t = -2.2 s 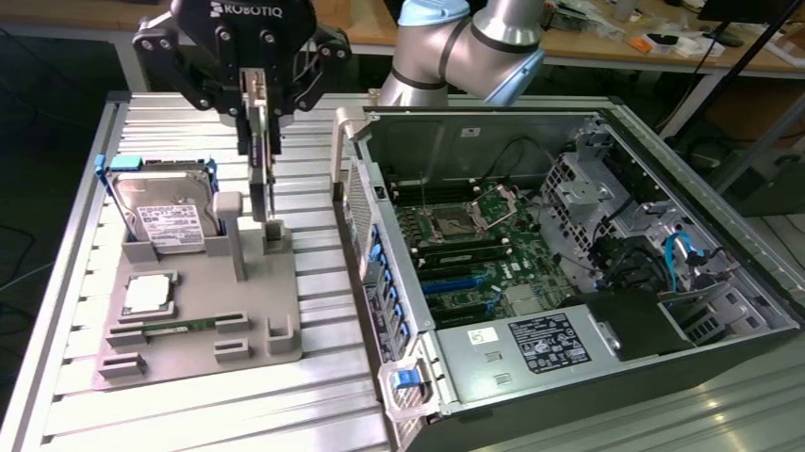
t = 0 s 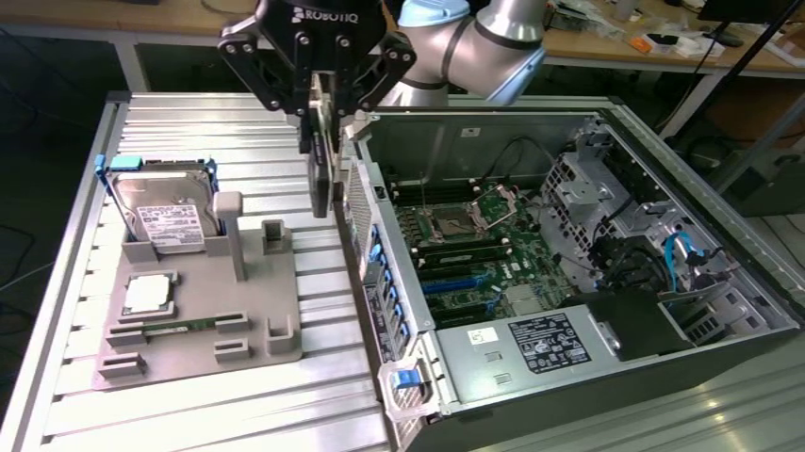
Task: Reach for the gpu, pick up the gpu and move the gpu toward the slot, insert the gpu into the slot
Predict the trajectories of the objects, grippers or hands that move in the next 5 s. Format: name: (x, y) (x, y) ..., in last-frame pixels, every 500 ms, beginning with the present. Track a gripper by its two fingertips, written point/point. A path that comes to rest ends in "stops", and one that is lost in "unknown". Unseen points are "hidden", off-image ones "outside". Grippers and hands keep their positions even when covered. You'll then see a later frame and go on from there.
graphics card: (322, 148) (339, 149) (358, 150) (379, 151) (392, 151) (408, 152) (420, 152) (434, 152) (449, 151) (463, 150) (477, 150)
gripper: (328, 146)/(307, 146) (348, 146)/(327, 146) (368, 146)/(348, 146) (385, 146)/(366, 147) (401, 147)/(383, 147) (413, 147)/(394, 147) (426, 146)/(408, 146) (439, 146)/(421, 146) (455, 145)/(438, 146) (471, 145)/(454, 145) (489, 145)/(473, 145)

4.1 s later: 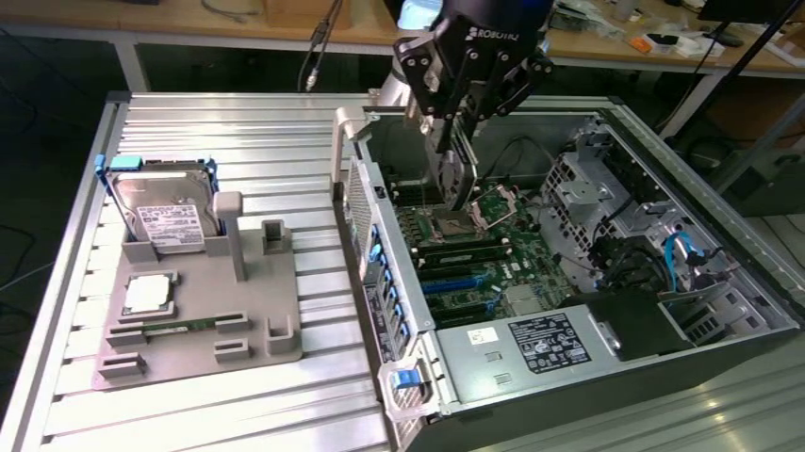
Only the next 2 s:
graphics card: (452, 151) (466, 150) (480, 149) (494, 149) (508, 148)
gripper: (458, 145)/(441, 146) (474, 145)/(458, 145) (492, 145)/(476, 145) (506, 144)/(490, 145) (519, 144)/(504, 144)

